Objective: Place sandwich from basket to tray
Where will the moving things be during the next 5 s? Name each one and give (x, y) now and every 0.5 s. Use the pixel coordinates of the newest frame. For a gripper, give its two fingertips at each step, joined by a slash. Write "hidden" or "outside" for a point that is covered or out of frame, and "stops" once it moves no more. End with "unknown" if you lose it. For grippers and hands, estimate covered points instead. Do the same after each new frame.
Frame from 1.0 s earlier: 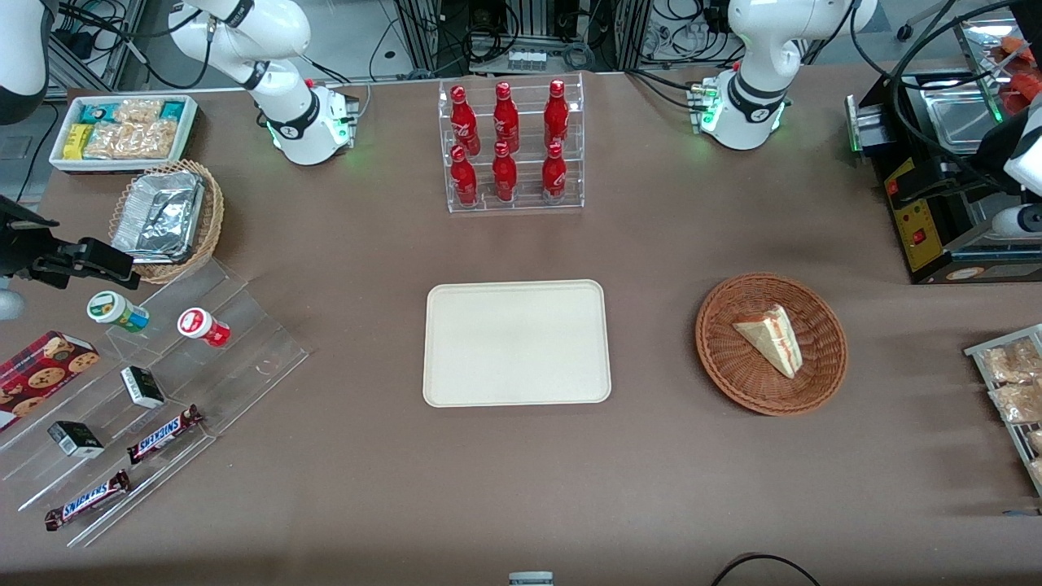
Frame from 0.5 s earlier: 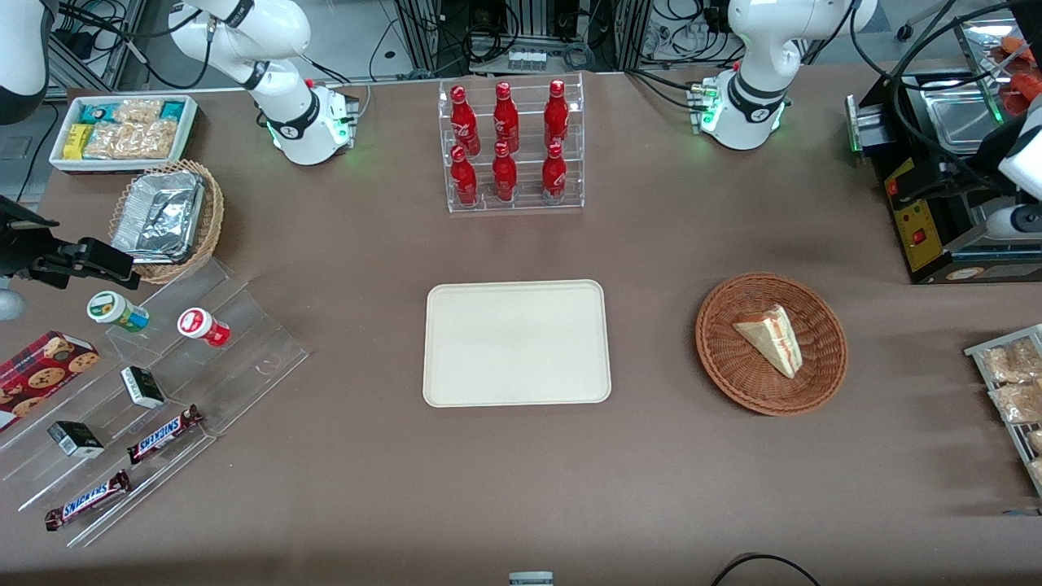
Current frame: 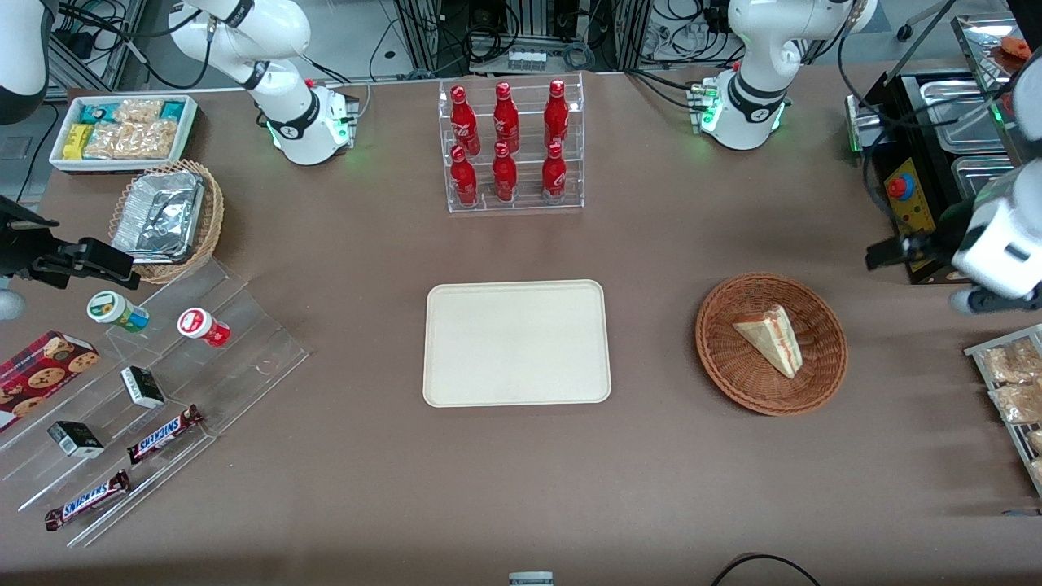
triangular sandwich: (773, 339) (773, 339) (773, 339) (773, 339) (773, 339) (773, 340) (780, 323) (720, 304) (645, 288) (567, 314) (526, 321)
gripper: (869, 265)/(931, 255) (823, 314)/(871, 293) (787, 333)/(826, 306) (768, 333)/(803, 306) (761, 333)/(793, 307) (767, 332)/(779, 321) (777, 312)/(783, 307) (740, 278)/(747, 274) (634, 255)/(642, 252) (558, 286)/(565, 285) (523, 295)/(531, 295)

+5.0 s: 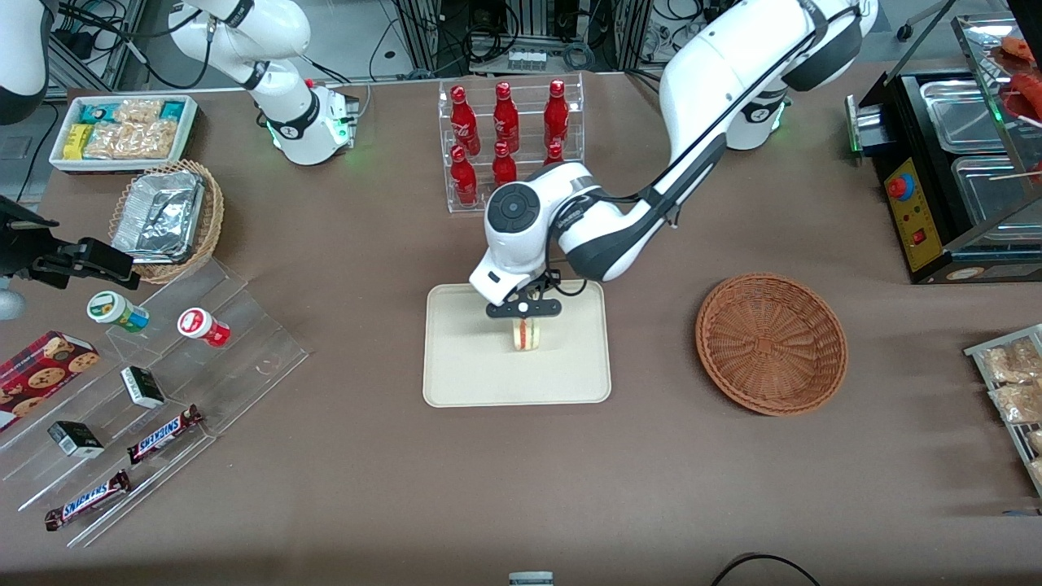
gripper: (523, 295)/(531, 295) (517, 303)/(524, 303) (519, 312)/(529, 311) (509, 311)/(549, 307) (558, 284)/(608, 263) (684, 252)/(737, 217) (716, 240)/(771, 204) (805, 245)/(867, 215) (848, 241)/(914, 223) (889, 229)/(956, 222) (886, 212)/(951, 204)

